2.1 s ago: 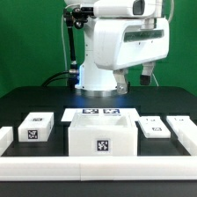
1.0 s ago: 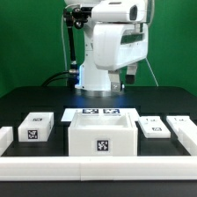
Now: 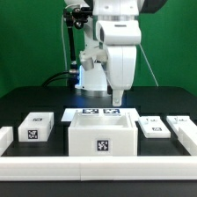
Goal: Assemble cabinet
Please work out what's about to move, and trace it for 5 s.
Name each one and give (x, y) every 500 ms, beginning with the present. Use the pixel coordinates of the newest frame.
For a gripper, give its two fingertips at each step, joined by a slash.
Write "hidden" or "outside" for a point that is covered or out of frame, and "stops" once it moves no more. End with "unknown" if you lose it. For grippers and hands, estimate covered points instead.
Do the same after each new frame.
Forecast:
white cabinet body: (103, 136) (103, 136) (103, 136) (104, 135) (103, 135) (111, 138) (140, 142) (158, 143) (162, 143) stops
gripper: (116, 102)/(111, 93) (115, 121)/(112, 109) (112, 127)/(110, 114) (111, 122)/(111, 119) (111, 121)/(111, 120) (115, 124)/(115, 123) (148, 129)/(147, 129) (165, 131)/(165, 130) (165, 132)/(164, 130) (168, 138)/(160, 125) (167, 138)/(159, 125)

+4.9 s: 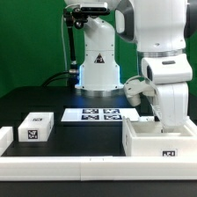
white cabinet door: (184, 126) (184, 126) (184, 126) (184, 126) (185, 126) (185, 126) (185, 125) (175, 117) (165, 109) (162, 106) (163, 107)
gripper: (167, 138)/(160, 125) (165, 115)/(157, 105) (181, 107)/(174, 98) (180, 111)/(174, 104) (184, 123)/(179, 115) (185, 124)/(181, 118) (183, 121)/(182, 121) (182, 121)/(182, 120) (163, 101)/(162, 100) (160, 101)/(159, 101) (163, 102)/(162, 102)

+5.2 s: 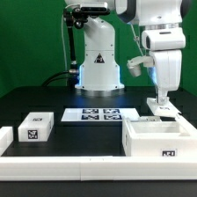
white cabinet door: (164, 107) (164, 109) (164, 111) (165, 114) (169, 121) (172, 123) (174, 126) (175, 128) stops
gripper: (162, 103)/(162, 102) (159, 104)/(159, 104) (164, 106)/(163, 105) (163, 108)/(162, 107) (167, 115)/(167, 114) (167, 117)/(167, 116) (173, 124)/(172, 123) (173, 125)/(172, 123) (175, 119)/(168, 111) (173, 110)/(165, 102) (154, 107)/(148, 101)

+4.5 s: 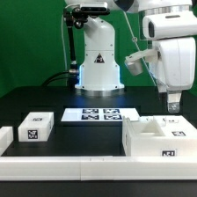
white cabinet door: (155, 127) (155, 127) (155, 127) (155, 127) (155, 127) (155, 127) (155, 126) (148, 120) (137, 111) (137, 111) (136, 110)
gripper: (173, 110)/(165, 102) (154, 107)/(148, 101) (155, 107)/(151, 101) (154, 117)/(150, 110) (155, 126)/(152, 118) (154, 124)/(153, 120) (154, 122)/(153, 121) (146, 113)/(146, 112) (137, 108)/(137, 107) (137, 108)/(136, 107) (126, 110)/(126, 109)

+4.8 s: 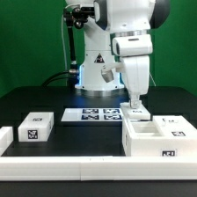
white cabinet door: (135, 110) (136, 110) (136, 109) (138, 108) (140, 108) (138, 109) (138, 110) (138, 111) (136, 112) (136, 113) (137, 115)
gripper: (134, 107)/(133, 106) (122, 112)/(122, 111) (135, 105)/(134, 104) (140, 104)/(140, 103) (139, 105)/(139, 104) (138, 106)/(137, 105) (137, 108)/(137, 107) (137, 107)/(136, 106) (133, 106)/(133, 105) (134, 109)/(134, 108) (135, 111)/(135, 110)

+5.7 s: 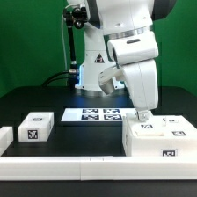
white cabinet door: (144, 123) (144, 124) (146, 127) (147, 128) stops
gripper: (143, 119)/(142, 118) (143, 119)/(142, 118) (146, 125)/(146, 124) (146, 126)/(146, 124) (145, 112)/(141, 105) (145, 115)/(140, 106) (141, 109)/(142, 105) (141, 105)/(155, 100) (142, 103)/(168, 97) (144, 97)/(174, 92) (142, 99)/(172, 94)

